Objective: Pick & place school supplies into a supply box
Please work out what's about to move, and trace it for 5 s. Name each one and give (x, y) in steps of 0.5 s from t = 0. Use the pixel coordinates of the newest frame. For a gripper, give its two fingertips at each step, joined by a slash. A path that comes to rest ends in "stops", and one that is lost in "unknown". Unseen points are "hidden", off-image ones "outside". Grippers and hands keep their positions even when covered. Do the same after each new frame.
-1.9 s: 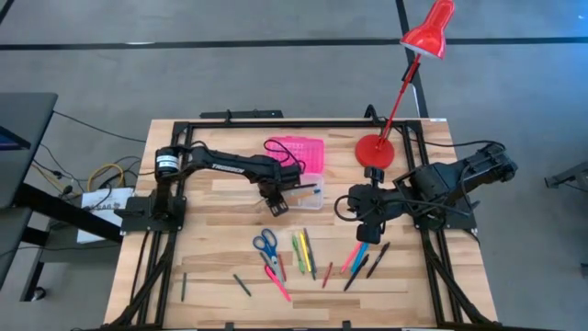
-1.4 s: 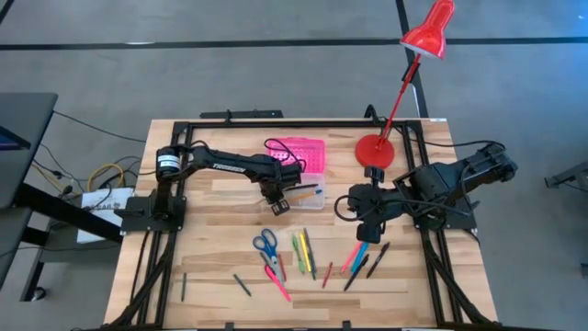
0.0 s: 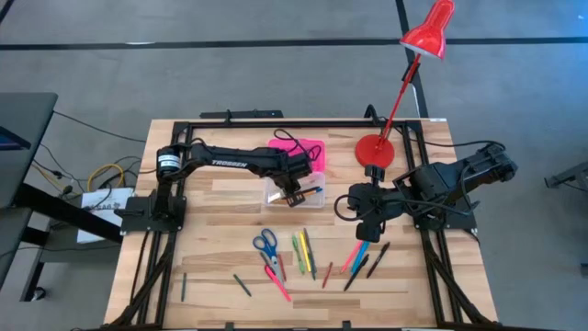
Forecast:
robot's left gripper: (294, 184)/(295, 188) (296, 184)/(298, 190) (280, 177)/(282, 184) (270, 179)/(272, 186) (266, 181)/(269, 188) (265, 180)/(269, 187) (265, 181)/(268, 188) (265, 181)/(268, 188) (264, 180)/(267, 187) stops
robot's right gripper: (349, 207)/(350, 200) (352, 213)/(353, 207) (372, 252)/(370, 246) (379, 259)/(377, 253) (381, 260)/(379, 255) (379, 261)/(376, 256) (378, 264)/(375, 259) (379, 261)/(377, 257) (383, 264)/(382, 263) (379, 264)/(379, 264) (383, 268)/(383, 268)

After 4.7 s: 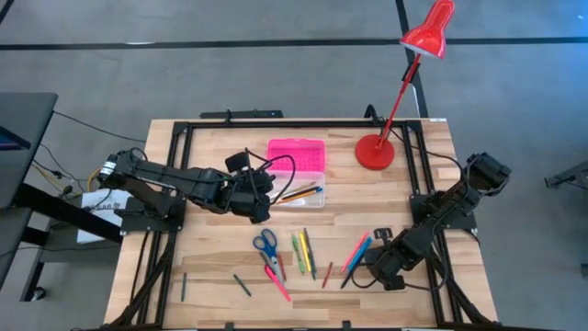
black pen with gray barrel: hidden hidden hidden (306, 181) hidden (300, 183) (296, 182) (294, 182) stops
robot's left gripper: (264, 178)/(267, 185) (262, 173)/(265, 180) (255, 173)/(258, 180) (240, 179)/(245, 186) (240, 187)/(244, 193) (240, 186)/(244, 193) (240, 186)/(244, 193) (239, 188)/(244, 194) (238, 191)/(242, 198) (237, 210)/(240, 217) (243, 245)/(243, 253)
robot's right gripper: (381, 265)/(381, 265) (383, 267)/(383, 267) (347, 225)/(347, 224) (314, 198)/(314, 198) (305, 189)/(305, 189) (304, 185)/(304, 184) (294, 187)/(293, 185) (294, 186)/(293, 182) (292, 185)/(292, 181) (314, 179)/(313, 174) (345, 195)/(344, 190)

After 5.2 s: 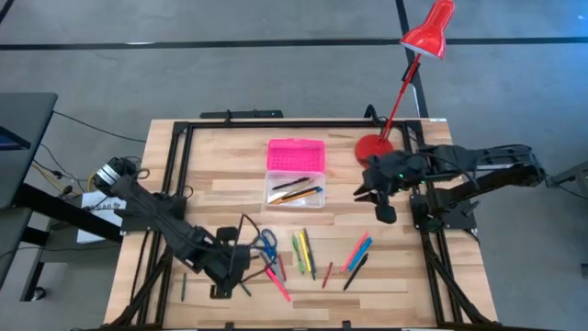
short red pencil: (282, 268) (282, 268) (282, 268) (282, 268) (282, 268) (282, 268) (282, 268) (282, 268) (286, 266) (291, 263) (296, 260)
robot's left gripper: (239, 264)/(238, 272) (251, 250)/(254, 256) (236, 269)/(242, 271) (242, 291)/(248, 292) (238, 288)/(244, 289) (240, 287)/(247, 288) (241, 280)/(242, 281) (245, 275)/(246, 280) (244, 277)/(244, 278) (249, 278)/(249, 279) (259, 267)/(260, 267)
robot's right gripper: (355, 200)/(355, 196) (366, 209)/(365, 205) (371, 222)/(371, 218) (374, 223)/(373, 218) (374, 223)/(373, 219) (375, 225)/(374, 220) (374, 223)/(373, 219) stops

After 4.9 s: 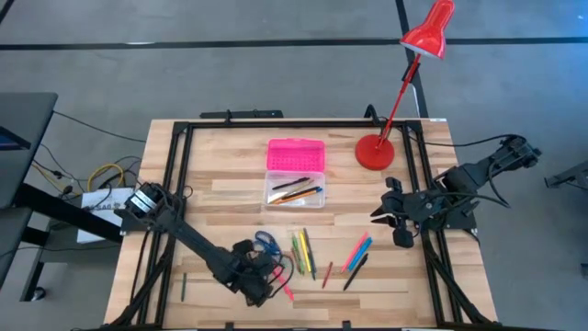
slim pink pen: (354, 252) (354, 252) (354, 252) (354, 252) (354, 252) (354, 252) (354, 252) (354, 250) (355, 248) (352, 243) (348, 235)
robot's left gripper: (259, 272)/(259, 272) (276, 232)/(276, 232) (290, 190)/(290, 191) (288, 183)/(289, 186) (286, 186)/(288, 192) (258, 177)/(261, 184) (230, 187)/(235, 193) (227, 192)/(232, 198) stops
robot's right gripper: (372, 221)/(371, 217) (371, 220)/(371, 216) (369, 219)/(369, 215) (367, 220)/(367, 216) (361, 233)/(361, 229) (360, 241)/(358, 237) (355, 248)/(353, 244) (355, 253)/(353, 249) (356, 250)/(354, 247) (352, 243)/(352, 242) (350, 233)/(350, 233)

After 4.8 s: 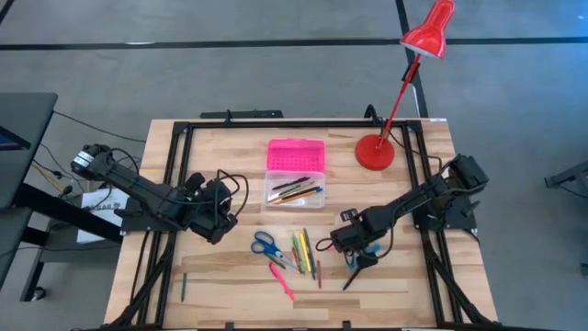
slim pink pen: (349, 239) (345, 229) (331, 215) (317, 202) (302, 188) stops
robot's left gripper: (227, 193)/(232, 198) (228, 192)/(232, 198) (228, 192)/(232, 197) (228, 188)/(233, 193) (228, 188)/(233, 194) (228, 188)/(233, 193) (228, 188)/(233, 193) (220, 206)/(225, 211) (197, 253)/(204, 256) (191, 281)/(197, 284) (180, 281)/(186, 284)
robot's right gripper: (351, 237)/(351, 237) (348, 228)/(348, 228) (334, 216)/(334, 216) (302, 186)/(302, 186) (303, 191)/(303, 191) (304, 188)/(304, 187) (301, 189)/(300, 185) (303, 177)/(303, 172) (331, 174)/(332, 169) (328, 173)/(328, 169) (326, 175)/(326, 171)

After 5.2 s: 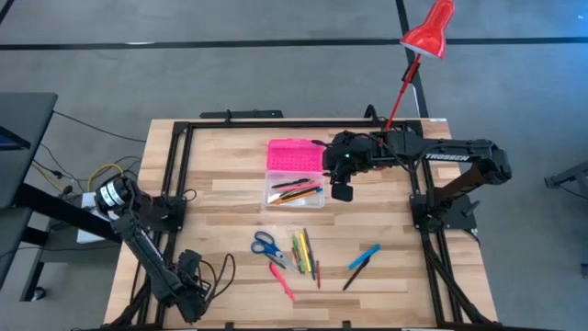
robot's left gripper: (177, 276)/(183, 280) (178, 278)/(184, 281) (180, 279)/(186, 283) (178, 283)/(185, 288) (189, 290)/(195, 296) (189, 296)/(194, 303) (175, 291)/(178, 298) (176, 283)/(177, 289) (188, 275)/(191, 280) (195, 271)/(201, 272) (212, 264)/(222, 266)
robot's right gripper: (323, 175)/(324, 171) (323, 181)/(323, 177) (323, 183)/(323, 178) (323, 183)/(323, 178) (323, 183)/(323, 178) (320, 182)/(320, 178) (316, 190)/(316, 186) (314, 199)/(314, 195) stops

